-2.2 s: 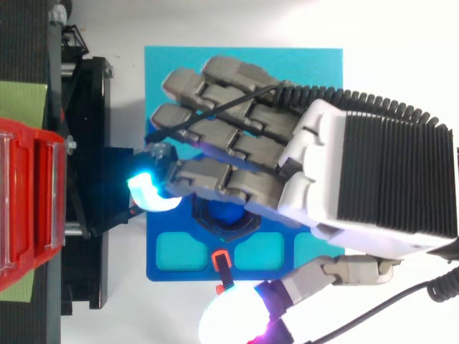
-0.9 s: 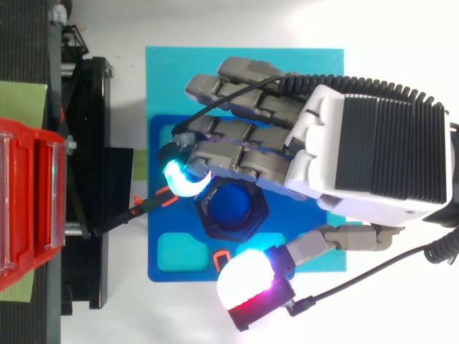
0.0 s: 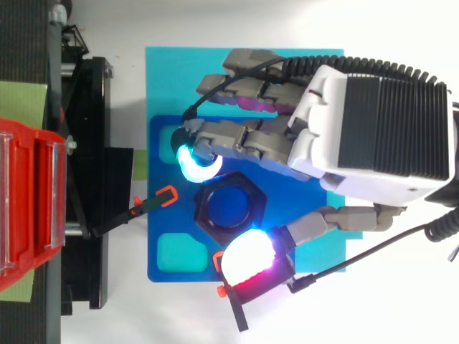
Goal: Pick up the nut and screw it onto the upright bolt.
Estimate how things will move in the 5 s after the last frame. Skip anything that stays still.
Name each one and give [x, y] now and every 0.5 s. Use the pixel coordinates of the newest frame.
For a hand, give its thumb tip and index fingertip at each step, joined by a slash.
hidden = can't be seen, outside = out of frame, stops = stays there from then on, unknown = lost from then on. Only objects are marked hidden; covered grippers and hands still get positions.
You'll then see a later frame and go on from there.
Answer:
five-fingered robot hand: [235, 259]/[198, 171] [241, 251]/[206, 167] [250, 243]/[224, 164] [267, 237]/[252, 166] [295, 224]/[251, 134] [323, 211]/[250, 102] [270, 235]/[194, 132] [229, 254]/[154, 157] [235, 253]/[178, 165] [242, 248]/[202, 170] [251, 227]/[228, 163]

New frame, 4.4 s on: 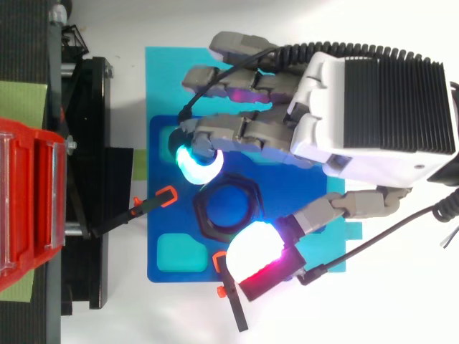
five-fingered robot hand: [240, 252]/[197, 171] [249, 231]/[223, 164] [259, 211]/[248, 157] [271, 201]/[237, 129] [273, 200]/[211, 108] [236, 225]/[168, 134] [239, 249]/[163, 157] [254, 254]/[178, 168] [261, 258]/[189, 170] [258, 261]/[200, 168] [257, 257]/[215, 166]

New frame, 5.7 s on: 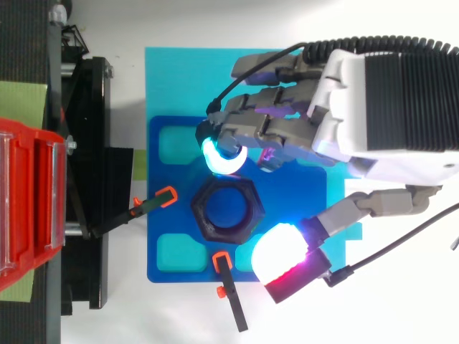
five-fingered robot hand: [263, 254]/[224, 163] [270, 238]/[209, 141] [272, 248]/[199, 154] [273, 266]/[189, 177] [276, 268]/[192, 181] [277, 256]/[210, 166] [283, 229]/[250, 158] [297, 220]/[272, 157] [303, 210]/[224, 113] [267, 235]/[183, 141] [252, 250]/[172, 163]

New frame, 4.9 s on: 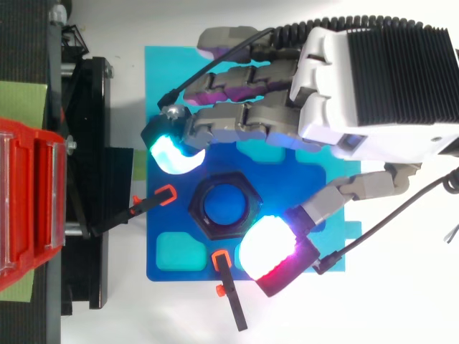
five-fingered robot hand: [252, 248]/[171, 161] [254, 256]/[176, 171] [255, 251]/[192, 168] [255, 246]/[207, 166] [257, 240]/[224, 163] [262, 234]/[242, 166] [275, 234]/[264, 176] [297, 227]/[278, 156] [256, 231]/[201, 149] [219, 235]/[146, 150] [228, 243]/[162, 166]

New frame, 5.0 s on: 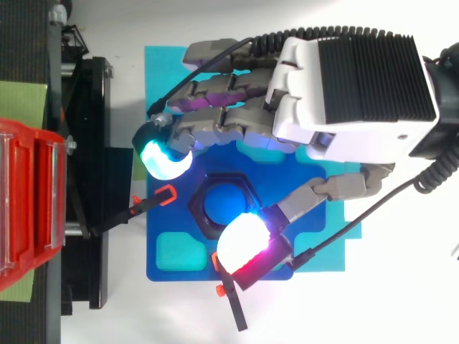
five-fingered robot hand: [228, 243]/[162, 166] [231, 245]/[175, 170] [235, 247]/[187, 174] [235, 244]/[194, 171] [240, 233]/[203, 166] [256, 216]/[222, 161] [275, 210]/[249, 164] [285, 205]/[248, 151] [274, 195]/[203, 115] [250, 209]/[165, 113] [243, 221]/[166, 127]

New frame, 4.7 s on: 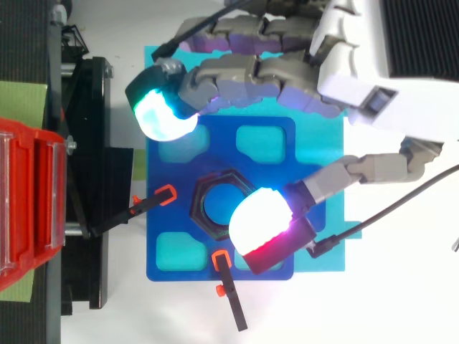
five-fingered robot hand: [243, 223]/[161, 125] [243, 219]/[169, 128] [240, 226]/[169, 145] [242, 224]/[185, 151] [242, 229]/[191, 154] [244, 226]/[208, 155] [247, 219]/[227, 159] [258, 210]/[240, 157] [269, 199]/[240, 141] [253, 198]/[181, 118] [243, 197]/[145, 104]

